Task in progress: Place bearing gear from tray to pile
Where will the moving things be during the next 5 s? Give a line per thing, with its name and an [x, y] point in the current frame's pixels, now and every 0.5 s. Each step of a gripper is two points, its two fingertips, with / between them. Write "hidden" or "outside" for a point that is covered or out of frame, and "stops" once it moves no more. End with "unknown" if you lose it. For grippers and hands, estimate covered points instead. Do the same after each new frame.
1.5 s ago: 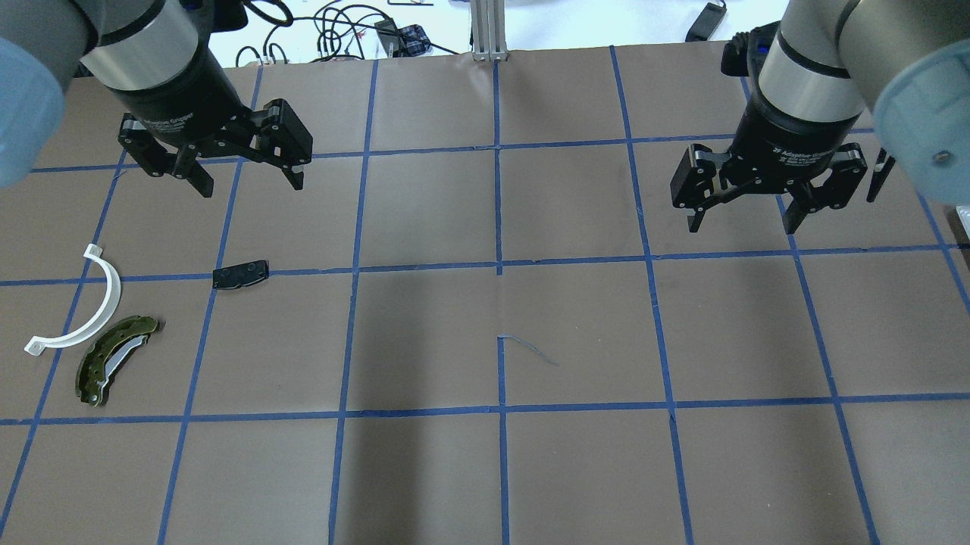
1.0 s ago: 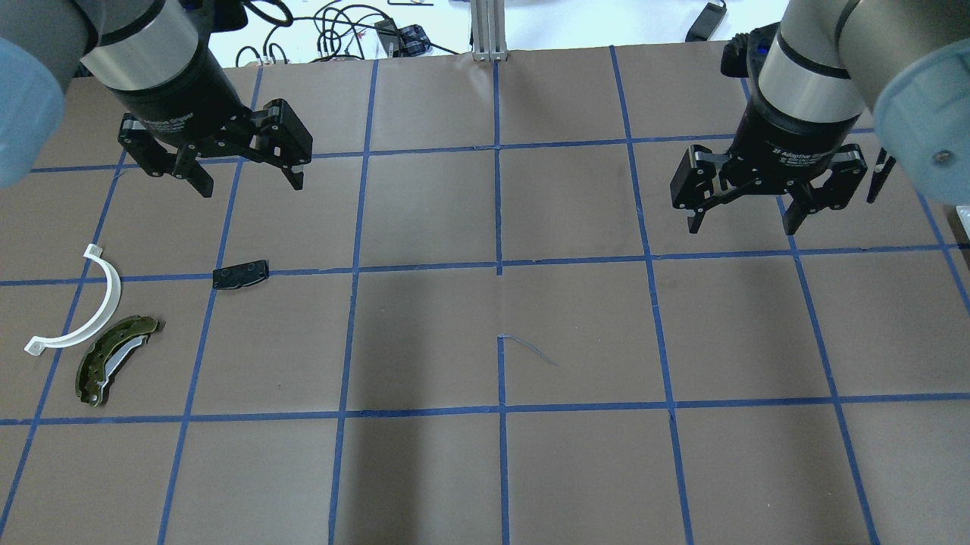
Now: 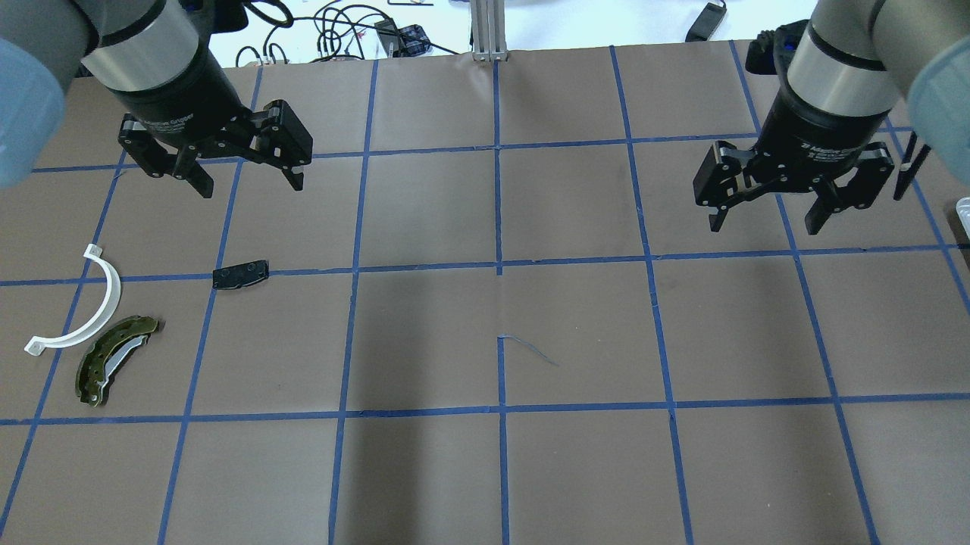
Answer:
robot's right gripper: [730, 222]/[820, 227] [805, 211]/[896, 218] [878, 203]/[962, 202] [968, 211]/outside outside outside outside outside outside outside outside

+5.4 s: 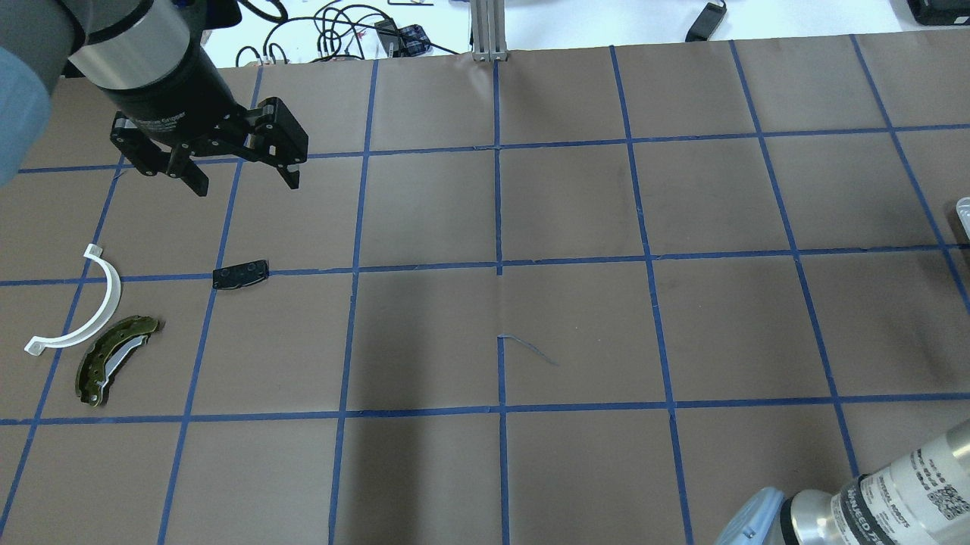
small black bearing gear: hidden hidden hidden hidden [726, 215] [671, 235] [579, 267] [487, 300] [448, 317] [446, 323] [446, 325]
robot's left gripper: [210, 189]/[293, 181] [210, 190]/[293, 182] [210, 190]/[293, 182] [210, 190]/[293, 182] [210, 190]/[293, 182] [211, 190]/[294, 182] [212, 190]/[295, 182] [212, 191]/[293, 183] [247, 234]/[318, 228] [289, 298]/[348, 294] [312, 332]/[368, 325]
robot's right gripper: outside outside outside [915, 203]/[932, 202] [737, 210]/[755, 211] [602, 231]/[619, 234] [493, 272]/[508, 276] [447, 308]/[461, 312] [445, 319]/[464, 325] [448, 294]/[495, 308] [536, 265]/[592, 274]

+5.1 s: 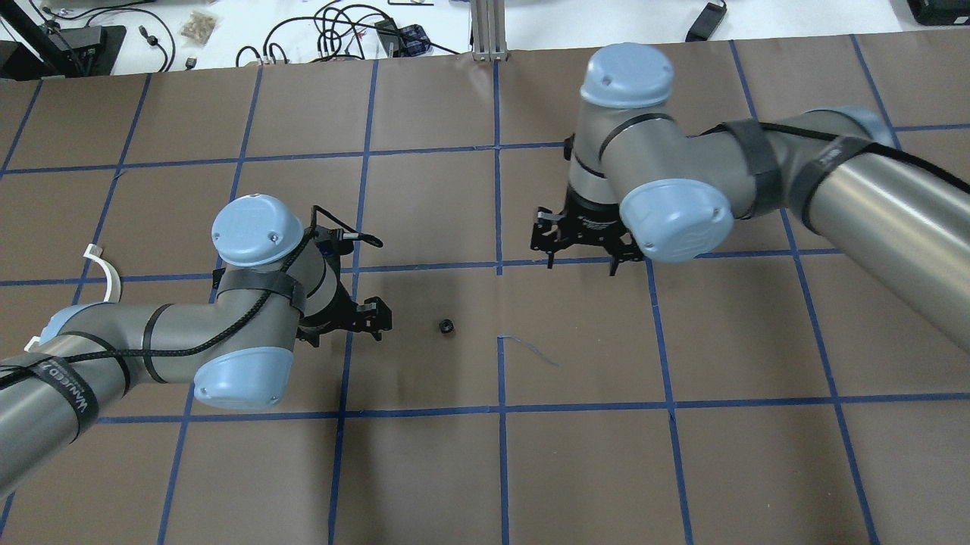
small black bearing gear: [446, 325] [446, 325] [446, 325] [446, 325] [441, 325] [422, 316] [364, 302] hidden hidden [186, 348] [186, 348]
robot's left gripper: [320, 332]/[376, 324] [385, 325]/[438, 315] [399, 326]/[451, 318] [404, 323]/[452, 317] [419, 316]/[440, 314] [418, 305]/[432, 303] [343, 292]/[358, 291] [223, 305]/[238, 305] [166, 331]/[181, 331] [153, 331]/[181, 331] [140, 319]/[195, 318]
robot's right gripper: [563, 262]/[620, 268] [743, 236]/[804, 237] [894, 244]/[951, 237] outside outside outside outside outside outside outside outside

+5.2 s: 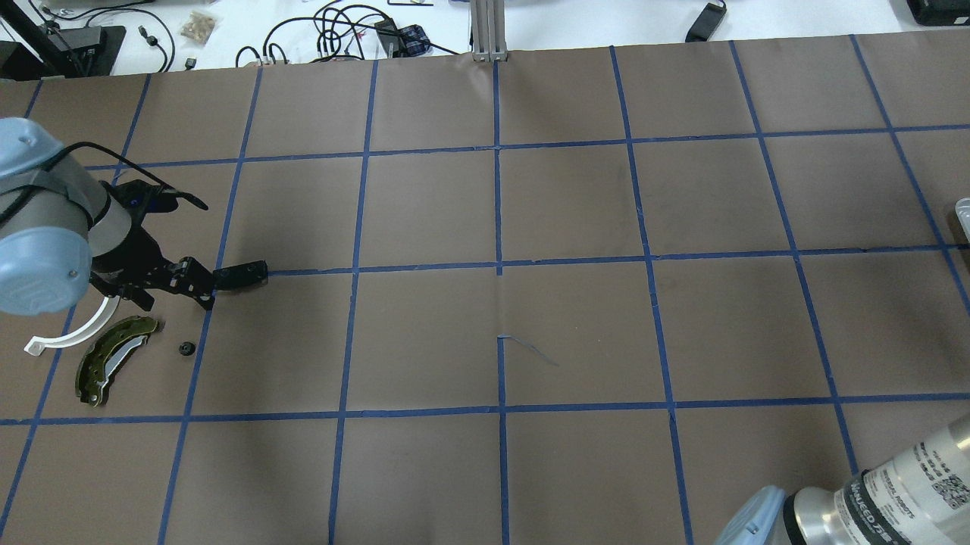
small black bearing gear: hidden hidden hidden [838, 183] [726, 196] [617, 222] [515, 259] [463, 311] [460, 315] [457, 320] [455, 322]
robot's left gripper: [148, 302]/[205, 299] [184, 253]/[254, 243] [222, 212]/[301, 207] [214, 211]/[296, 206] [211, 207]/[294, 200] [208, 205]/[290, 196] [206, 204]/[289, 195] [207, 204]/[290, 195] [208, 205]/[290, 197] [237, 226]/[311, 217] [305, 278]/[365, 269]
robot's right gripper: outside outside outside [820, 181]/[838, 183] [669, 204]/[686, 207] [544, 235]/[560, 239] [474, 274]/[487, 279] [458, 309]/[471, 314] [449, 301]/[481, 314] [493, 251]/[549, 269] [609, 215]/[675, 224]

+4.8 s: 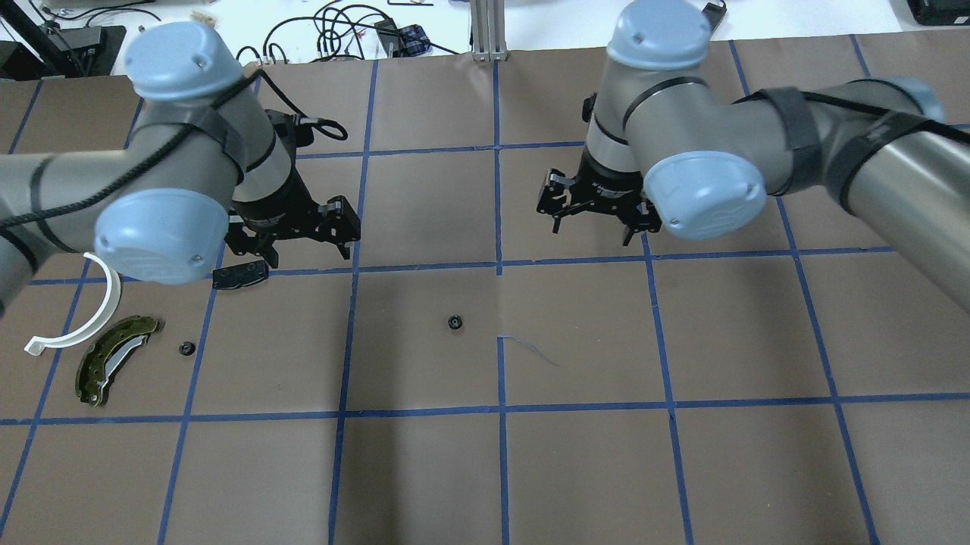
small black bearing gear: [455, 322] [455, 322] [455, 322] [455, 322] [455, 322] [453, 321] [436, 314] [376, 299] [251, 333] [171, 347] [163, 339]
robot's left gripper: [276, 257]/[341, 248] [352, 302]/[408, 294] [414, 326]/[466, 316] [422, 325]/[474, 316] [423, 319]/[474, 311] [437, 311]/[459, 308] [429, 297]/[446, 294] [343, 293]/[361, 290] [242, 330]/[260, 330] [159, 346]/[178, 346] [150, 333]/[168, 332]
robot's right gripper: [558, 228]/[621, 241] [682, 199]/[756, 203] [704, 169]/[787, 172] [671, 189]/[753, 190] stops

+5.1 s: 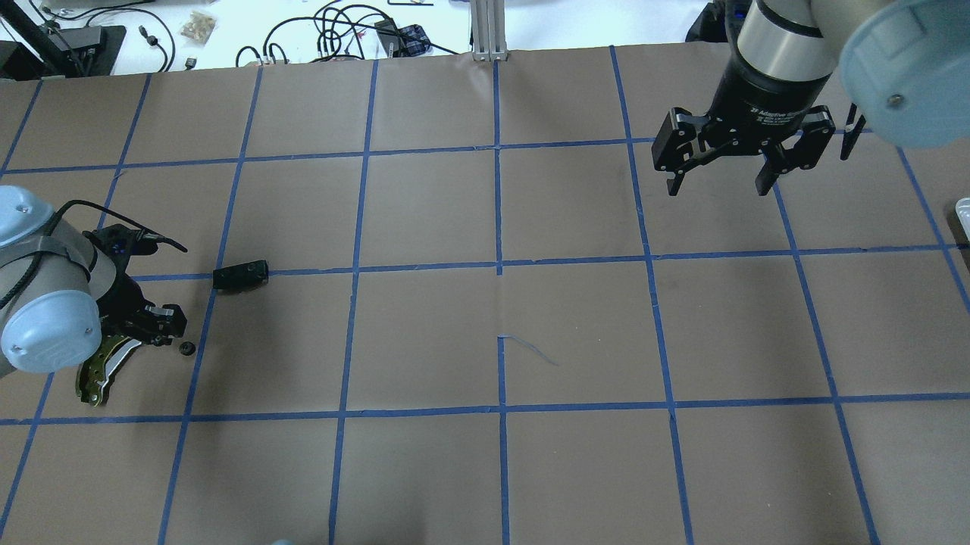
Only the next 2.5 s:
robot's left gripper: [151, 331]/[169, 330] [136, 327]/[181, 326] [127, 287]/[187, 285] [165, 234]/[236, 223] [229, 224]/[308, 217] [234, 192]/[313, 189]

